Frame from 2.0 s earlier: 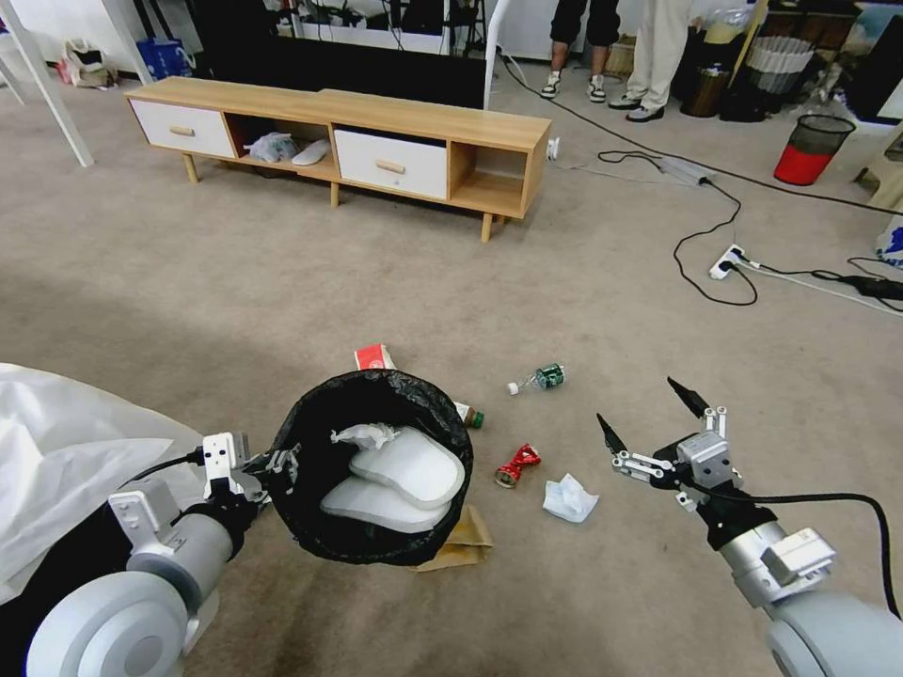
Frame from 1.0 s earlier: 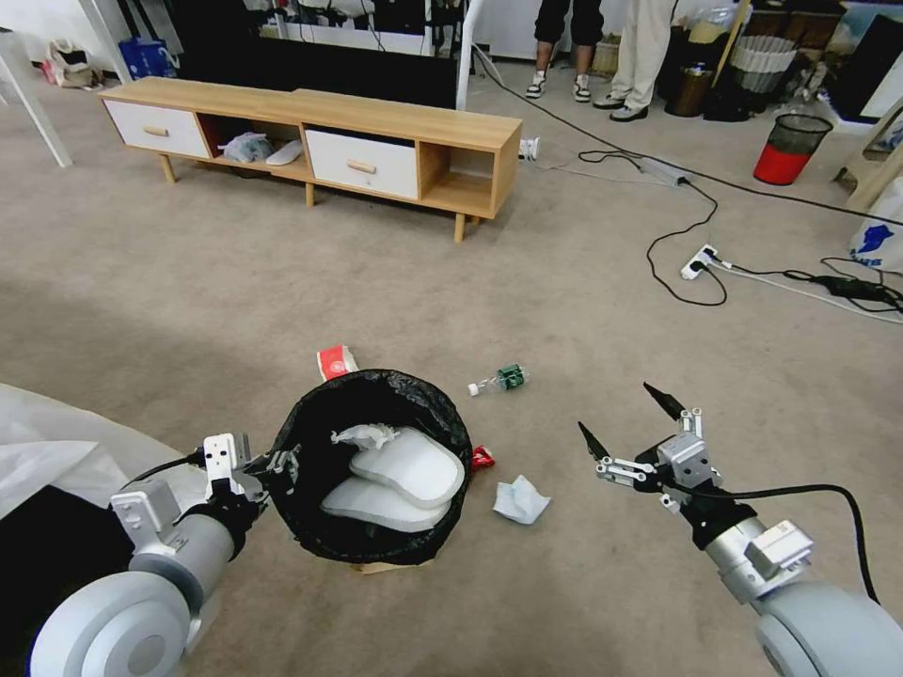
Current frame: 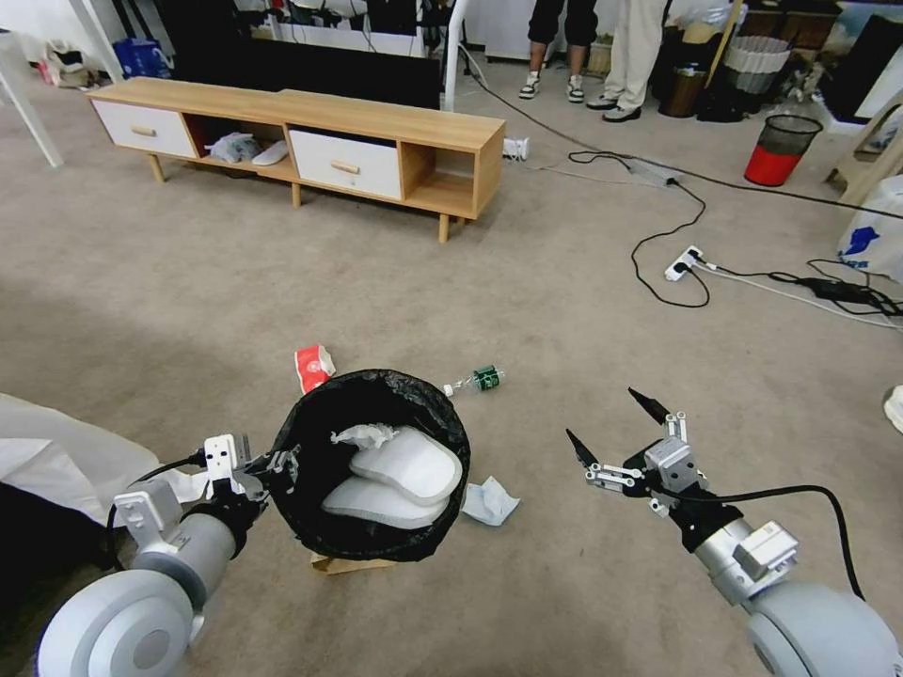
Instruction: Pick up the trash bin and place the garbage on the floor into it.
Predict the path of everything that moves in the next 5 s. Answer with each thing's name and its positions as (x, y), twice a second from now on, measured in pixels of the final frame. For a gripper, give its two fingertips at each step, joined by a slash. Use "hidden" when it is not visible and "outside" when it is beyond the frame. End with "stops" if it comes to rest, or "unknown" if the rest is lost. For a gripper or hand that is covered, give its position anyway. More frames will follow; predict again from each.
crumpled white tissue: (490, 502) (526, 509) (560, 519) (559, 520) (562, 530) (568, 557) (574, 589) stops
crushed red can: hidden (481, 469) (515, 472) (514, 474) (516, 482) (519, 505) (523, 532) stops
brown paper bag: (356, 543) hidden (424, 530) (424, 531) (424, 540) (423, 567) (421, 599) stops
robot's right gripper: (635, 394)/(572, 433) (636, 392)/(573, 430) (638, 392)/(574, 429) (636, 395)/(573, 433) (633, 395)/(570, 434) (634, 398)/(571, 435) (638, 410)/(577, 445) (640, 457)/(582, 478) (630, 499)/(576, 511) (624, 561)/(570, 565) (616, 585)/(563, 586)

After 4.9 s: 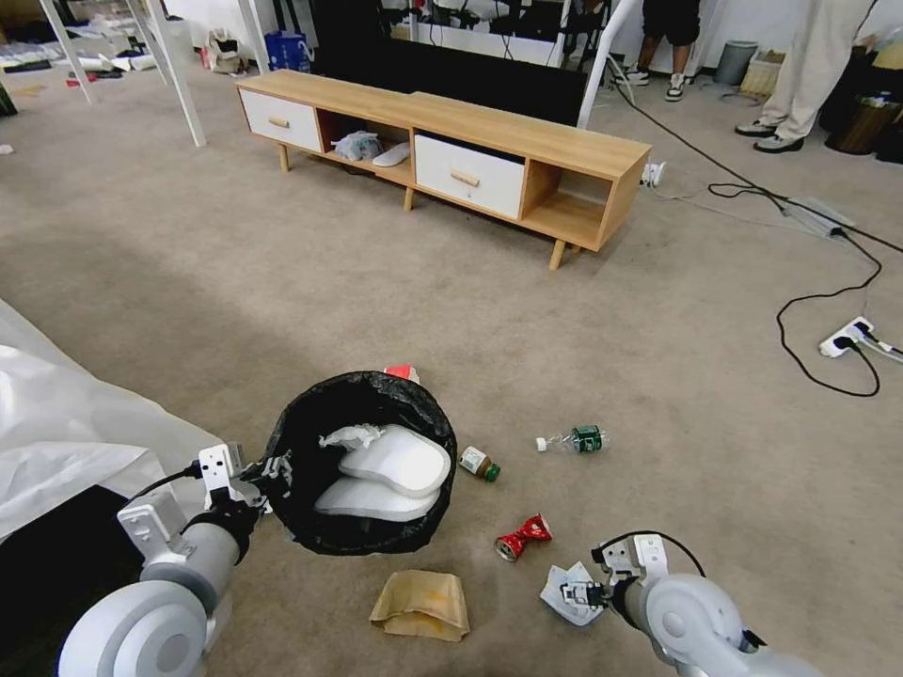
trash bin with black liner: (361, 463) (357, 464) (354, 463) (351, 463) (351, 462) (351, 461) (350, 461) (348, 460) (354, 467) (356, 471) (366, 482)
crumpled white tissue: (576, 595) (576, 595) (576, 595) (576, 595) (577, 595) (577, 595) (577, 594) (577, 585) (556, 592) (552, 554) (578, 481)
robot's left gripper: (290, 444)/(290, 444) (285, 445)/(285, 445) (282, 444)/(282, 444) (280, 445)/(280, 445) (281, 445)/(281, 445) (280, 444)/(281, 444) (279, 445)/(280, 445) (278, 445)/(279, 445) (286, 449)/(286, 449) (288, 451)/(288, 451) (298, 460)/(298, 460)
robot's right gripper: (617, 585)/(563, 586) (621, 584)/(569, 585) (615, 582)/(563, 582) (619, 587)/(568, 586) (628, 590)/(577, 589) (619, 583)/(567, 584) (605, 583)/(569, 584) (585, 578)/(576, 578) (566, 582)/(565, 582) (562, 546)/(561, 546) (591, 465)/(591, 465)

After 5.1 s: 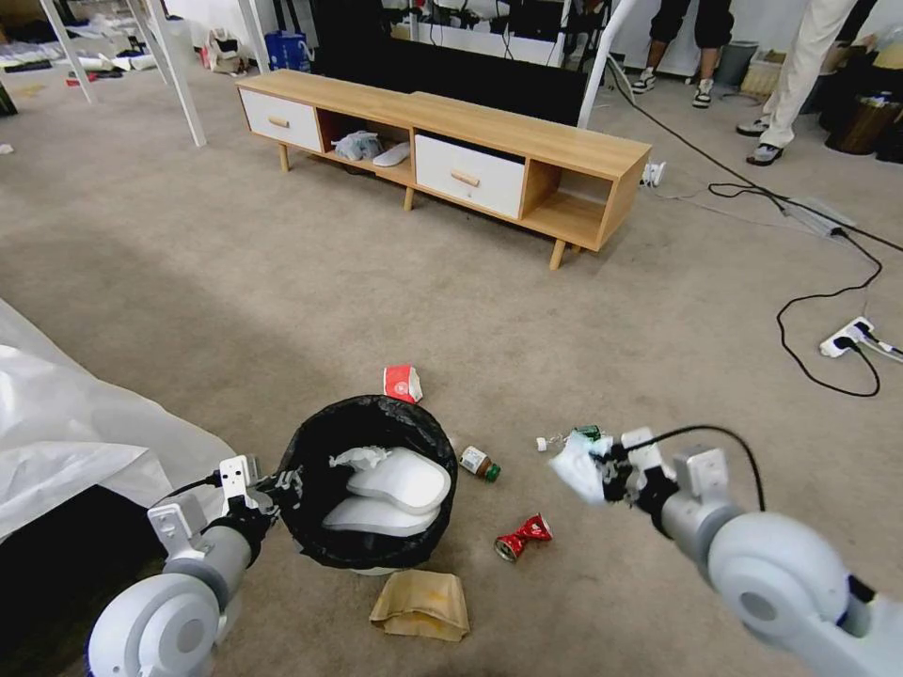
trash bin with black liner: (368, 484) (392, 498) (440, 506) (475, 495) (488, 486) (493, 491) (498, 503) (505, 505) (506, 501) (501, 502) (496, 497)
crumpled white tissue: (583, 467) (557, 416) (531, 401) (510, 423) (497, 455) (496, 470) (496, 477) (496, 484) (489, 492) (480, 497) (472, 497)
brown paper bag: (420, 605) (419, 616) (426, 618) (436, 610) stops
robot's left gripper: (303, 461)/(303, 461) (323, 468)/(323, 468) (383, 478)/(383, 478) (413, 464)/(413, 463) (427, 454)/(427, 454) (422, 458)/(422, 458) (427, 465)/(427, 465) stops
robot's right gripper: (595, 450)/(594, 450) (574, 384)/(574, 384) (543, 371)/(542, 371) (512, 408)/(512, 408) (501, 438)/(501, 439) (503, 450)/(503, 451) (500, 458)/(500, 458) (501, 466)/(501, 466) (497, 481)/(497, 481) (498, 469)/(479, 485) (517, 456)/(474, 493)

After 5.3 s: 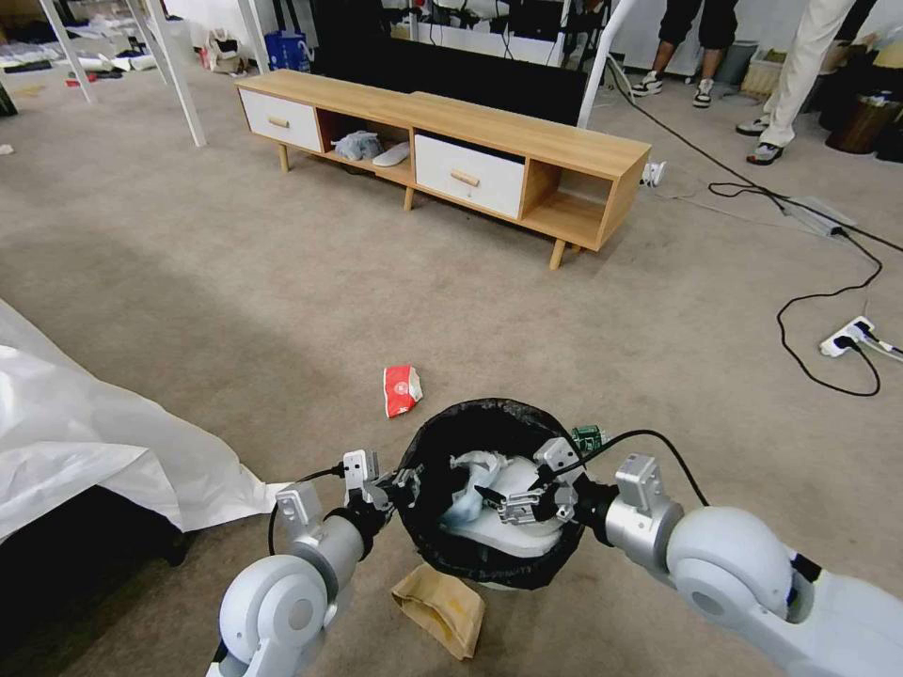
trash bin with black liner: (492, 494) (457, 485) (421, 476) (390, 471) (377, 472) (377, 469) (374, 468) (371, 467) (366, 468) stops
crumpled white tissue: (467, 498) (432, 493) (396, 487) (367, 485) (355, 486) (356, 482) (352, 482) (348, 481) (341, 483) stops
robot's left gripper: (424, 459)/(424, 459) (399, 456)/(399, 456) (357, 451)/(357, 451) (320, 456)/(320, 456) (311, 451)/(311, 451) (307, 450)/(307, 449) (299, 447)/(299, 447) (302, 449)/(302, 449) (292, 448)/(292, 448) stops
robot's right gripper: (523, 447)/(479, 487) (543, 407)/(500, 460) (552, 357)/(502, 413) (569, 347)/(513, 392) (578, 375)/(524, 396) (518, 448)/(475, 417) (483, 477)/(448, 434) (498, 489)/(466, 444) (491, 507)/(462, 461) (515, 511)/(486, 465) (535, 520)/(508, 474)

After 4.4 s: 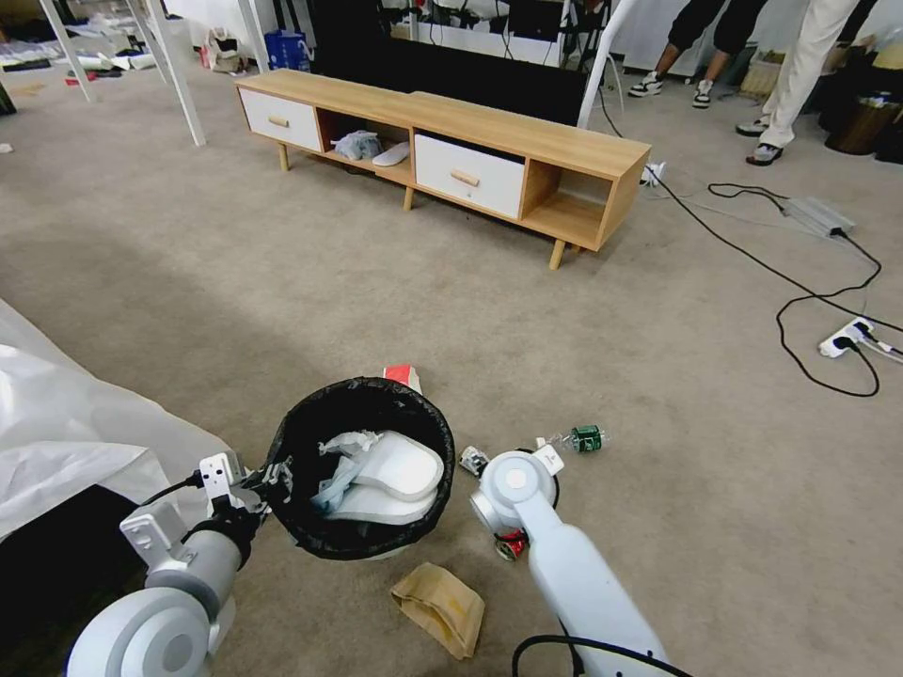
robot's right gripper: (509, 512)/(480, 466) (530, 517)/(503, 470) (542, 526)/(516, 481) (545, 531)/(519, 486) (555, 544)/(529, 499) (561, 551)/(533, 506) (557, 556)/(528, 512) (550, 557)/(520, 515) (544, 553)/(522, 523) (530, 545)/(523, 535) (527, 542)/(520, 533)

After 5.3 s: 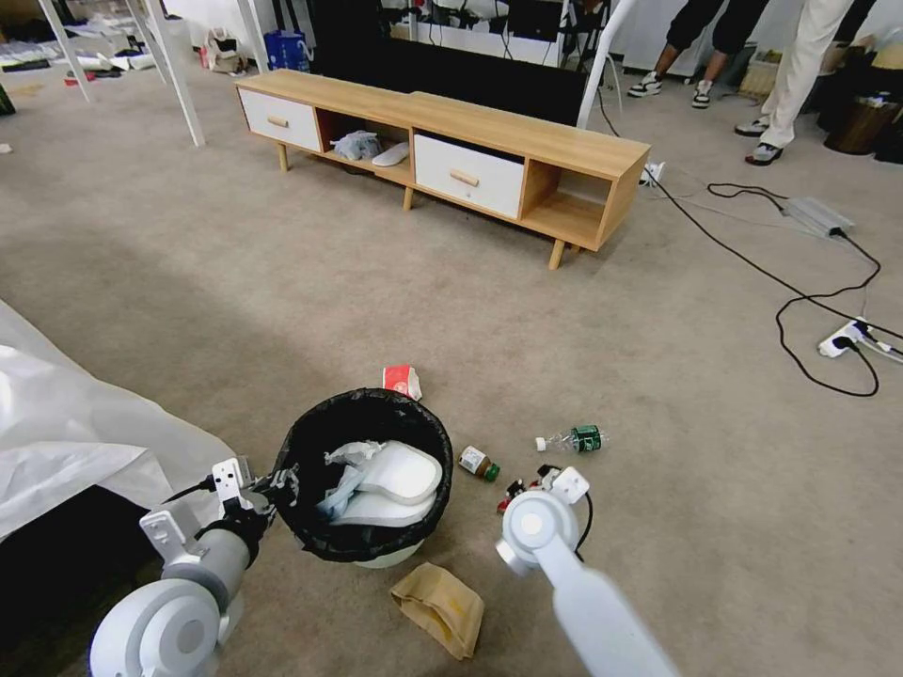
trash bin with black liner: (364, 478) (370, 484) (377, 489) (381, 483) (385, 477) (389, 473) (394, 471) (394, 468) stops
crumpled white tissue: (340, 492) (347, 498) (354, 502) (358, 496) (362, 489) (365, 484) stops
crushed red can: (521, 498) (560, 454) (570, 385) (512, 366) (455, 347) (405, 342) (392, 370) (397, 392) (392, 410) (386, 420) (381, 429)
brown paper bag: (439, 608) (439, 608) (444, 612) (449, 617) (454, 622) stops
robot's left gripper: (298, 459)/(298, 459) (305, 464)/(305, 464) (313, 467)/(313, 467) (328, 475)/(328, 475) (328, 460)/(328, 460) (324, 446)/(325, 446) (331, 443)/(332, 443) stops
robot's right gripper: (531, 505)/(523, 497) (566, 455)/(556, 448) (572, 381)/(560, 379) (525, 344)/(512, 348) (475, 345)/(463, 353) (399, 331)/(387, 340) (390, 359)/(378, 369) (394, 384)/(383, 394) (392, 400)/(381, 410) (400, 407)/(368, 435) (407, 407)/(364, 445)

